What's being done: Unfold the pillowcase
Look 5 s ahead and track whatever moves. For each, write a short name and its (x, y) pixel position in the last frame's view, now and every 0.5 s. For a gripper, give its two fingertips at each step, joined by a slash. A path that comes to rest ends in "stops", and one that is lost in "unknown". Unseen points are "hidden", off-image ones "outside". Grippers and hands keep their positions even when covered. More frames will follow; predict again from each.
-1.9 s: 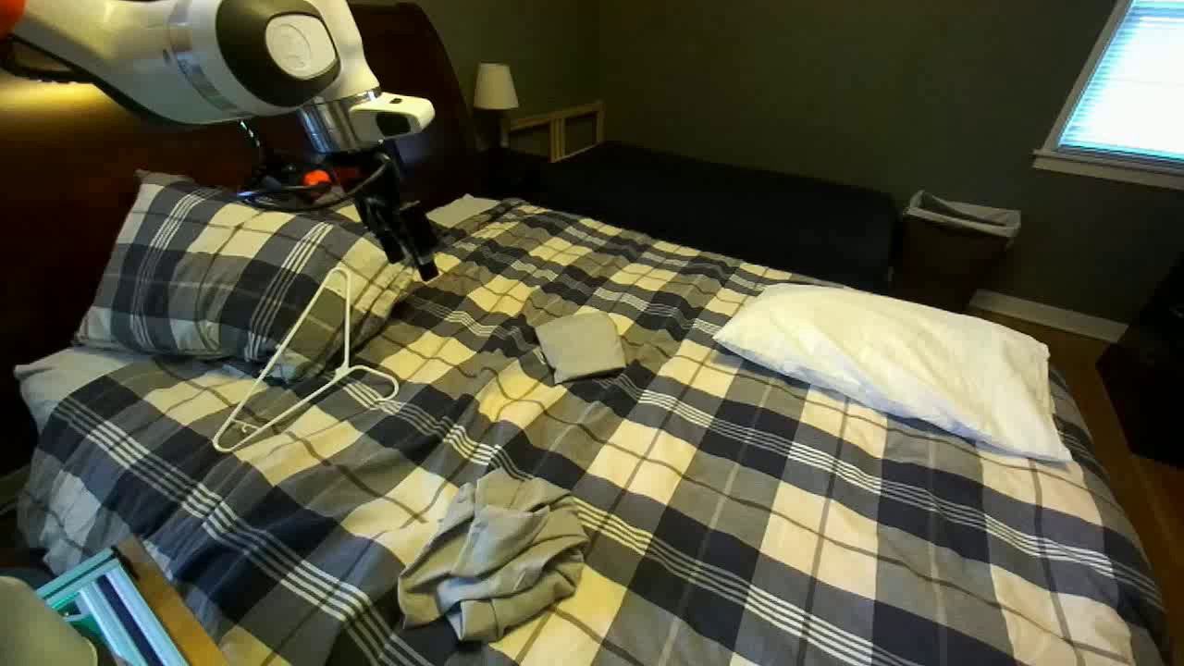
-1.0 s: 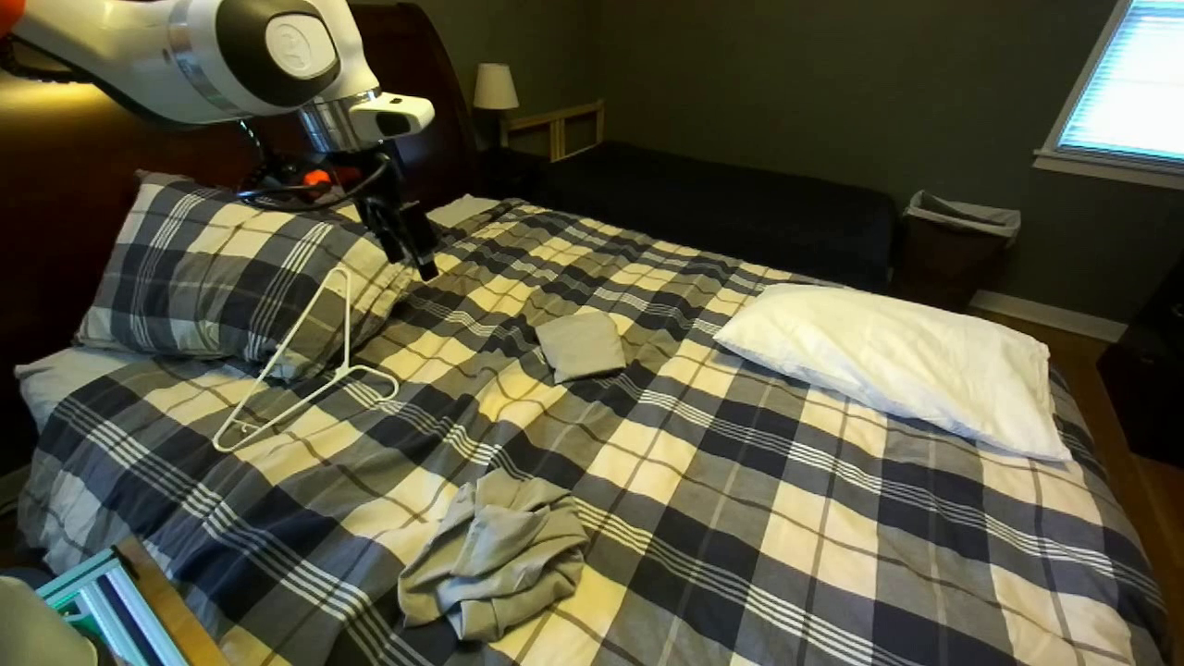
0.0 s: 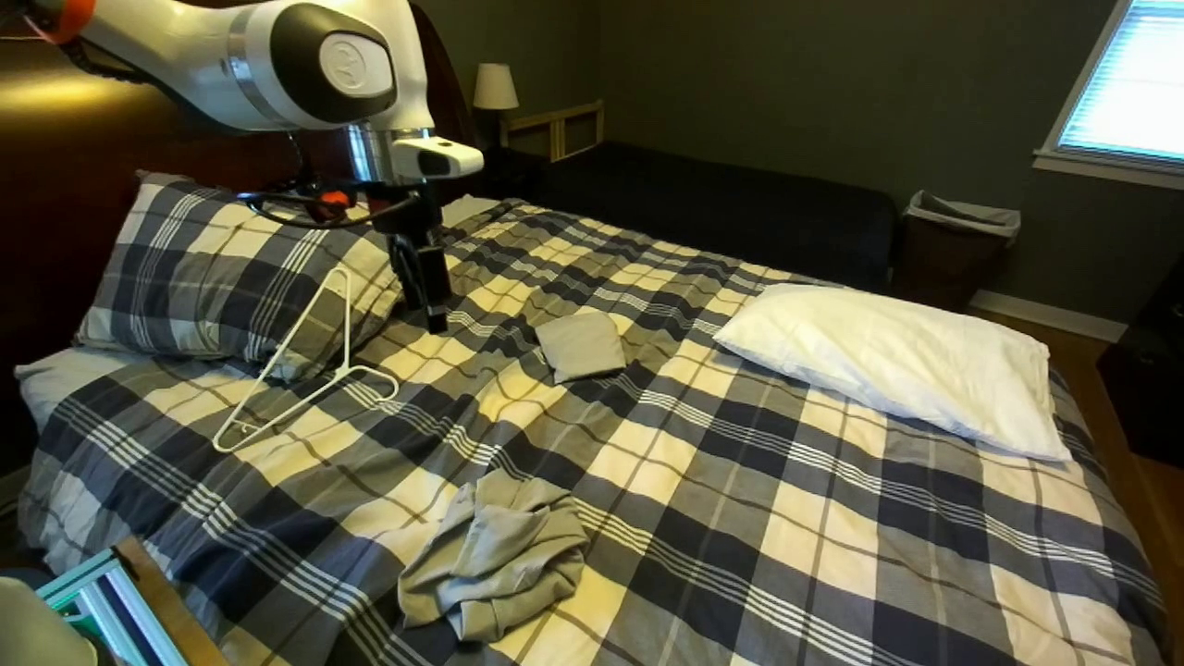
gripper: (442, 331)/(420, 310) (443, 377)/(426, 349) (447, 406)/(434, 373) (429, 514)/(430, 463) (444, 548)/(444, 496) (492, 544)/(486, 494) (496, 532)/(493, 486) (493, 534)/(493, 517) (494, 516)/(493, 515) (467, 421)/(467, 420) (475, 388)/(475, 387)

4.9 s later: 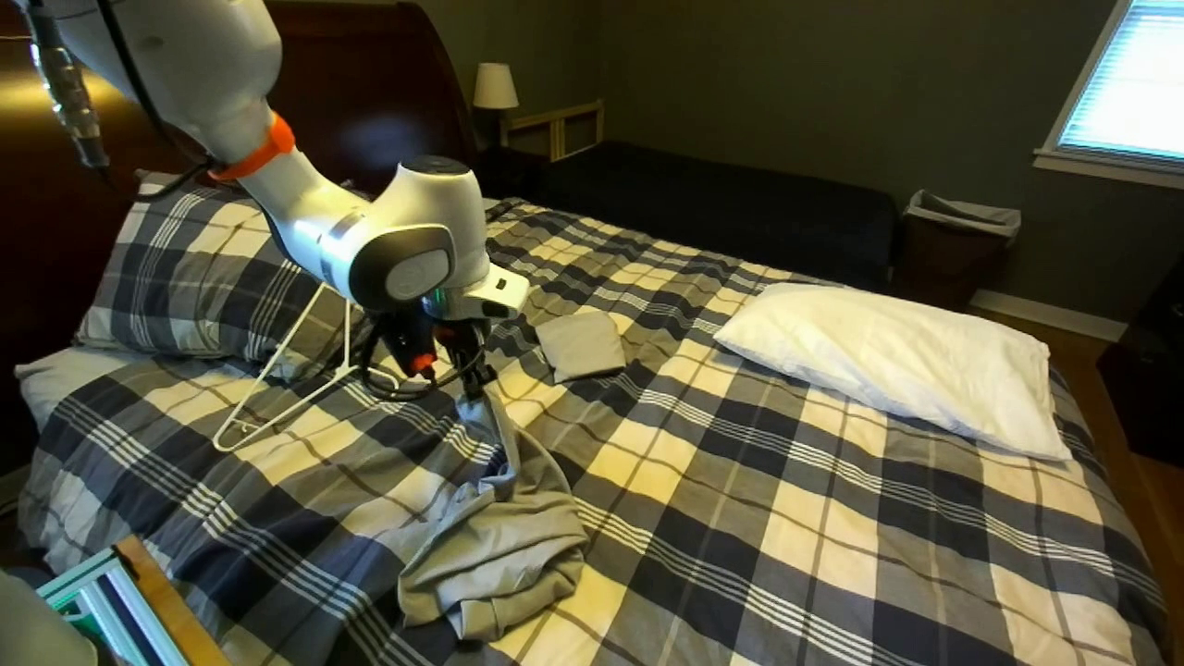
gripper: (474, 399)/(474, 398) (475, 345)/(468, 340) (507, 373)/(478, 354) (489, 377)/(452, 353) (490, 377)/(453, 354) (488, 397)/(445, 375) (473, 468)/(417, 452) (438, 518)/(371, 508) (434, 527)/(366, 517) (417, 580)/(346, 567) (408, 605)/(347, 594)

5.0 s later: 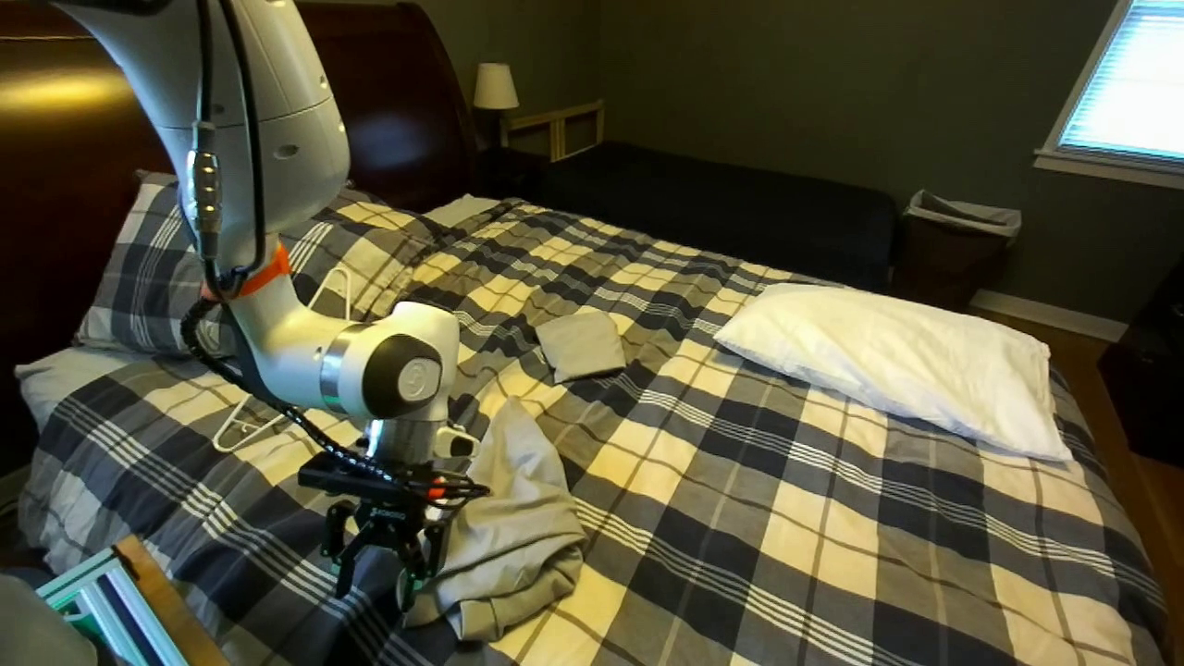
gray pillowcase: (500, 535) (500, 535) (500, 535) (501, 535) (508, 535) (515, 532) (521, 527) (530, 518) (542, 505) (570, 508) (572, 509)
gripper: (408, 605)/(347, 594) (415, 599)/(368, 590) (411, 595)/(390, 591) (407, 591)/(406, 591) (473, 518)/(473, 517) (509, 462)/(509, 462) (585, 401)/(584, 401) (605, 376)/(604, 376) (668, 348)/(667, 347) (701, 374)/(679, 355) (604, 400)/(566, 371)

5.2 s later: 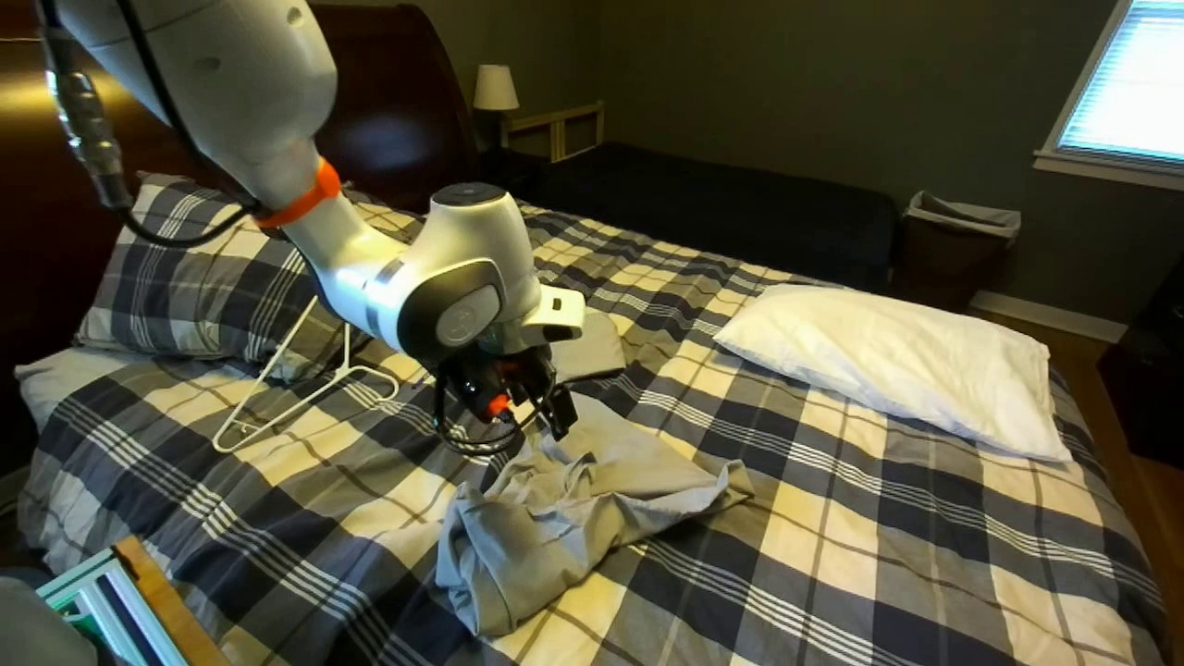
gripper: (563, 431)/(525, 401) (555, 465)/(516, 432) (557, 493)/(537, 450) (553, 505)/(534, 463) (582, 467)/(567, 443) (599, 454)/(591, 444) (599, 455)/(589, 442) (591, 455)/(590, 454) (574, 452)/(574, 452) (470, 451)/(470, 451) (406, 432)/(405, 431)

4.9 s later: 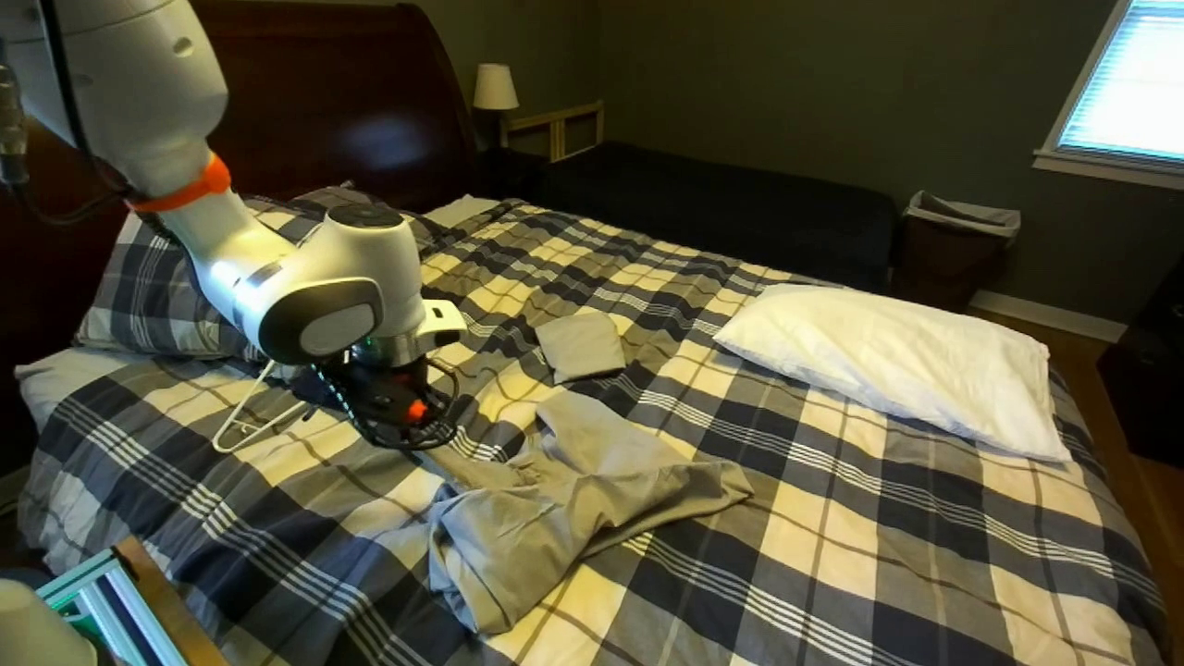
gray pillowcase: (561, 503) (545, 499) (529, 499) stops
gripper: (412, 437)/(410, 437) (345, 413)/(344, 413) (300, 421)/(299, 420) (308, 434)/(279, 426) (432, 437)/(376, 421) (505, 474)/(458, 455) (517, 541)/(475, 514) (497, 518)/(457, 485) (511, 489)/(486, 449) (518, 516)/(501, 477) (505, 520)/(492, 486)

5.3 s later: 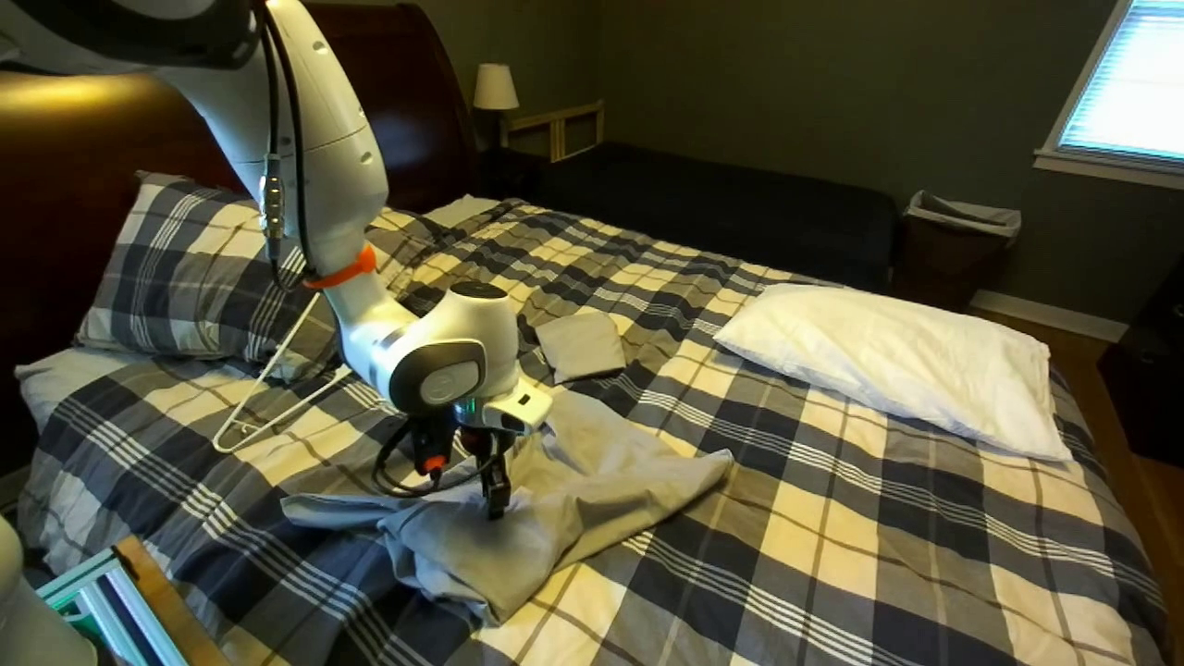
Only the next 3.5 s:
gray pillowcase: (529, 503) (533, 506) (537, 509) (542, 514) (544, 518) (551, 549) (553, 559) (553, 559)
gripper: (497, 515)/(490, 496) (503, 540)/(503, 540) (517, 580)/(517, 579) (554, 596)/(554, 595) (566, 608)/(566, 607) outside outside (606, 632)/(588, 566)

